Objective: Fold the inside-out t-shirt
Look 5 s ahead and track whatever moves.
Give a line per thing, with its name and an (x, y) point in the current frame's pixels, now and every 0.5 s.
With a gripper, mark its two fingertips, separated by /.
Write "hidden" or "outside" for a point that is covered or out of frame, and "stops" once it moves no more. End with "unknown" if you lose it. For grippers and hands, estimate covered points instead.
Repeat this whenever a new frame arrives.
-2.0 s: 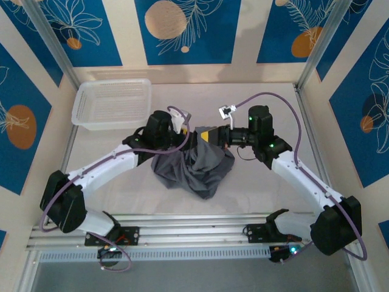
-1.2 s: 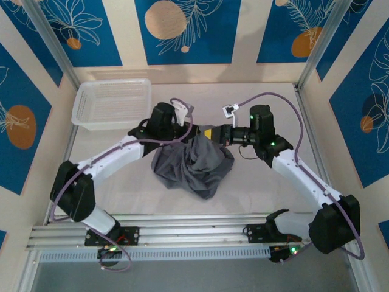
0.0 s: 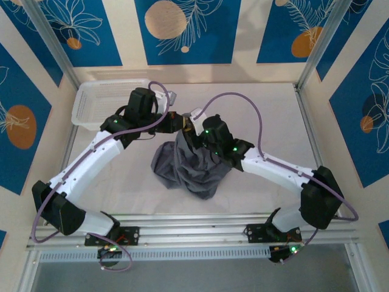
gray t-shirt: (190, 159) (191, 156) (194, 155) (205, 160) (216, 164) (220, 166) (221, 167) (222, 167) (220, 167) (217, 167) (216, 167)
robot's left gripper: (185, 122)/(185, 122) (168, 115)/(168, 115) (164, 113)/(164, 113) (167, 69)/(167, 69) (158, 132)/(164, 131) (169, 142)/(179, 141) (184, 154)/(197, 157) (185, 166)/(200, 168) (185, 175)/(186, 175) (177, 174)/(177, 174) (175, 172)/(175, 172)
robot's right gripper: (186, 130)/(193, 125) (209, 129)/(216, 127) (220, 135)/(220, 135) (271, 71)/(271, 71) (202, 117)/(202, 117) (211, 131)/(221, 132) (208, 166)/(214, 165) (207, 156)/(218, 153) (211, 161)/(211, 160) (207, 151)/(214, 150) (212, 159)/(215, 158)

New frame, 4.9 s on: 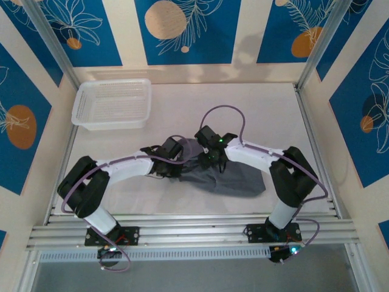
gray t-shirt: (217, 167) (210, 166) (208, 166) (208, 165) (207, 163) (205, 163) (203, 163) (200, 162) (201, 165) (201, 166) (199, 169)
robot's left gripper: (176, 172)/(176, 172) (163, 166)/(171, 166) (176, 149)/(186, 156) (188, 145)/(192, 147) (200, 146)/(200, 146) (196, 141)/(197, 141) (195, 143)/(195, 143) (168, 145)/(168, 145) (174, 138)/(182, 140) (178, 157)/(188, 159) (188, 155)/(188, 155)
robot's right gripper: (205, 162)/(216, 157) (203, 147)/(203, 147) (198, 148)/(198, 149) (196, 148)/(196, 148) (217, 141)/(221, 143) (211, 154)/(215, 153) (199, 153)/(207, 157) (202, 153)/(202, 153) (200, 159)/(200, 159) (189, 185)/(192, 183) (189, 161)/(197, 155)

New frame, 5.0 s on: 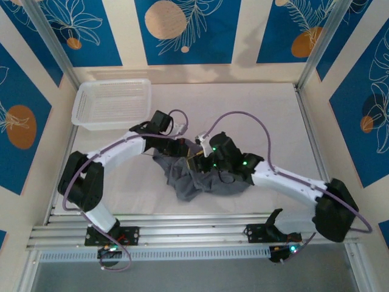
robot's left gripper: (188, 154)/(188, 154) (185, 147)/(185, 147) (163, 142)/(170, 142) (183, 154)/(188, 156) (183, 146)/(183, 146) (183, 146)/(188, 148) (193, 162)/(195, 162) (186, 147)/(186, 147) (188, 151)/(188, 151) (181, 155)/(184, 157) (178, 157)/(187, 165)
robot's right gripper: (189, 161)/(197, 155) (187, 160)/(187, 160) (191, 153)/(191, 153) (189, 153)/(190, 153) (196, 151)/(197, 151) (203, 157)/(203, 157) (196, 156)/(197, 156) (211, 155)/(213, 156) (200, 153)/(208, 147) (194, 149)/(194, 149) (198, 149)/(198, 149)

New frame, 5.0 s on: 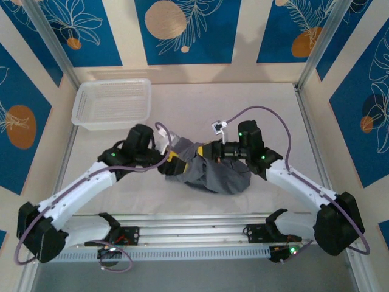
robot's left gripper: (177, 157)/(187, 165) (193, 148)/(197, 151) (192, 154)/(196, 158) (192, 146)/(192, 146) (191, 146)/(191, 146) (191, 144)/(191, 144) (187, 141)/(187, 141) (181, 140)/(181, 140) (169, 149)/(176, 149) (187, 154)/(196, 162) (192, 148)/(202, 157)
robot's right gripper: (198, 149)/(198, 149) (196, 152)/(197, 152) (197, 152)/(197, 152) (206, 148)/(207, 148) (208, 154)/(211, 152) (199, 163)/(204, 162) (200, 165)/(209, 162) (204, 161)/(204, 161) (204, 156)/(204, 156) stops

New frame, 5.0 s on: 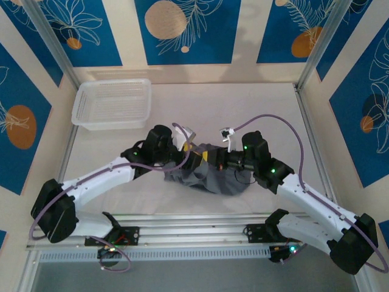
gray t-shirt: (204, 167) (203, 167) (203, 167) (203, 167) (203, 167) (195, 148) (182, 116) (185, 150) (187, 150) (186, 150) (176, 148)
robot's left gripper: (192, 148)/(202, 157) (187, 142)/(187, 142) (197, 141)/(197, 141) (175, 134)/(185, 137) (122, 146)/(134, 143) (123, 148)/(135, 145) (131, 140)/(145, 138) (140, 141)/(153, 140) (188, 157)/(202, 161) (189, 159)/(189, 159) (173, 147)/(173, 147)
robot's right gripper: (203, 154)/(204, 154) (206, 157)/(206, 157) (231, 153)/(231, 153) (232, 138)/(241, 140) (160, 151)/(170, 145) (168, 143)/(169, 142) (186, 87)/(187, 87) (177, 171)/(185, 166) (213, 153)/(222, 156) (209, 154)/(219, 157) (200, 155)/(205, 157)

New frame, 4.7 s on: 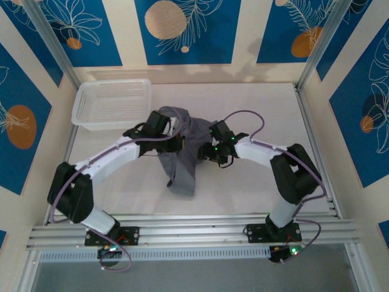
gray t-shirt: (184, 147) (171, 149) (163, 151) (177, 154) (197, 158) (202, 162) (204, 164) (203, 164) (202, 164) (201, 165) (204, 167)
robot's left gripper: (181, 146)/(182, 146) (162, 143)/(162, 143) (149, 147)/(149, 147) (162, 132)/(162, 132) (161, 124)/(172, 123) (188, 166)/(202, 171) (192, 161)/(192, 161) (189, 156)/(189, 156) (184, 153)/(184, 153) (166, 168)/(168, 168) (184, 148)/(193, 156)
robot's right gripper: (201, 156)/(211, 159) (192, 151)/(201, 153) (169, 154)/(178, 152) (187, 141)/(187, 141) (204, 127)/(204, 127) (204, 126)/(204, 126) (211, 127)/(212, 127) (210, 147)/(223, 150) (204, 156)/(213, 156) (209, 155)/(209, 155) (207, 151)/(207, 151)

